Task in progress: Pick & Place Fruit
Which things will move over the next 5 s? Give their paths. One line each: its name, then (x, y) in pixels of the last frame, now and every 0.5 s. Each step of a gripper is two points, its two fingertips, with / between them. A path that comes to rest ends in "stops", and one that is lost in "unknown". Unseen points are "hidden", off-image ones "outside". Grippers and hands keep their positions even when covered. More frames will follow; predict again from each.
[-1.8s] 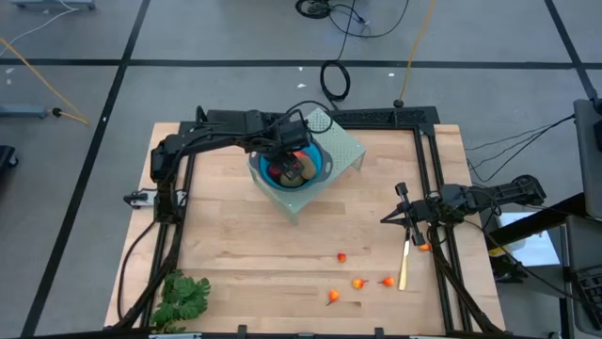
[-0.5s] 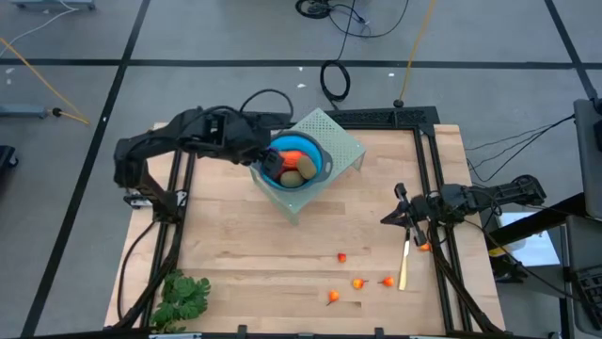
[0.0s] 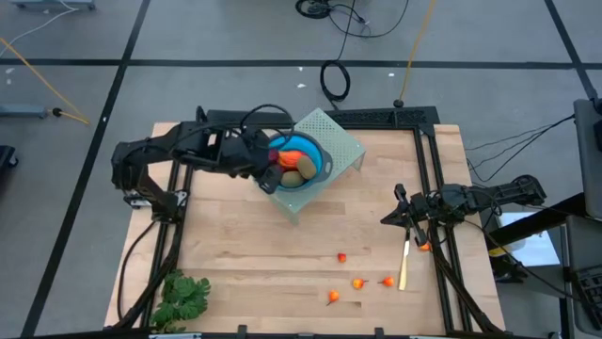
robot's left gripper: (267, 162)/(276, 168) (272, 169)/(272, 169) (272, 168)/(272, 168) (278, 175)/(278, 175) (286, 191)/(286, 191) (295, 201)/(295, 201) (291, 204)/(291, 204) (291, 204)/(291, 204) (290, 210)/(290, 210) (289, 214)/(289, 214) (270, 218)/(270, 218)
robot's right gripper: (381, 222)/(381, 222) (381, 222)/(381, 222) (381, 222)/(381, 222) (381, 222)/(381, 222) (383, 223)/(383, 223) (394, 239)/(394, 239) (414, 245)/(414, 245) (427, 241)/(427, 240) (426, 247)/(425, 237) stops

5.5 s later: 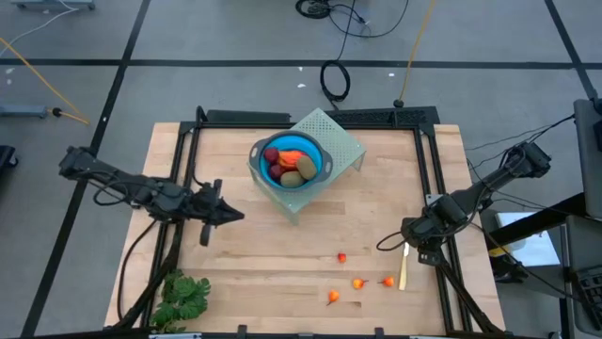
robot's left gripper: (245, 216)/(245, 217) (234, 214)/(234, 214) stops
robot's right gripper: (425, 251)/(427, 239) (422, 253)/(424, 241) (421, 254)/(425, 243) (416, 257)/(421, 248) (413, 260)/(419, 251) (413, 259)/(421, 252) (416, 248)/(425, 241) (417, 253)/(424, 243) (424, 251)/(429, 240) (429, 255)/(433, 243) (430, 257)/(434, 245)

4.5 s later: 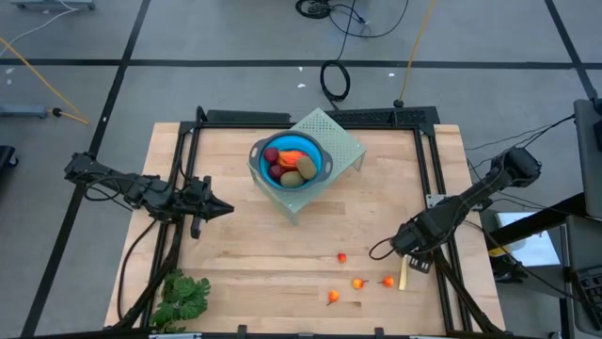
robot's right gripper: (429, 255)/(433, 243) (430, 257)/(434, 245) (420, 263)/(424, 251) (414, 265)/(418, 254) (414, 263)/(418, 252) (413, 264)/(417, 253) (413, 264)/(416, 254) (414, 262)/(416, 255) (418, 258)/(421, 253) (415, 266)/(419, 261) (372, 262)/(374, 258)

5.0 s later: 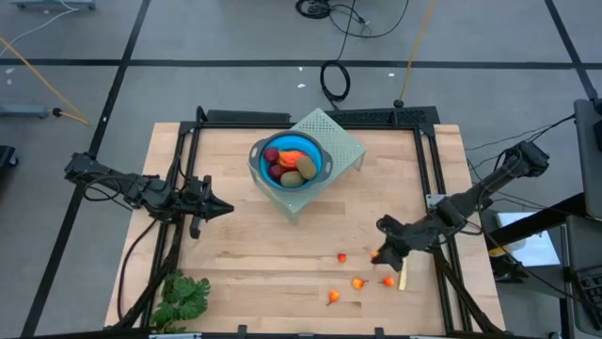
small orange pepper: (375, 255) (355, 232) (351, 214) (348, 196) (344, 173) (325, 150) (312, 139) (304, 134) (305, 139) stops
robot's right gripper: (372, 262)/(374, 258) (351, 237)/(350, 232) (346, 218)/(345, 210) (343, 199)/(344, 190) (340, 176)/(342, 167) (320, 153)/(323, 145) (303, 140)/(306, 133) (300, 138)/(303, 132) (301, 143)/(304, 137) stops

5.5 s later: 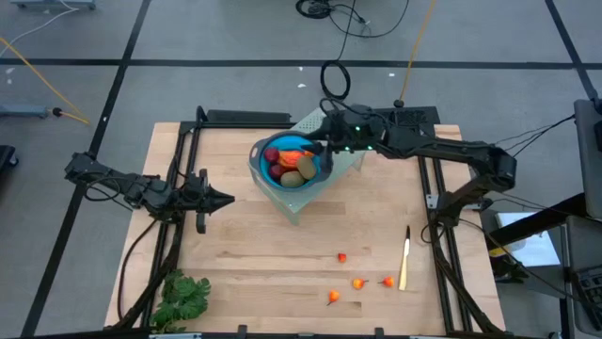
robot's right gripper: (301, 146)/(303, 138) (312, 173)/(312, 172) (321, 208)/(321, 208) (340, 231)/(340, 231) (358, 246)/(358, 246) (377, 252)/(377, 252) (395, 255)/(395, 255) (403, 255)/(403, 255) (404, 256)/(404, 256) (411, 265)/(411, 265) (405, 264)/(405, 264)

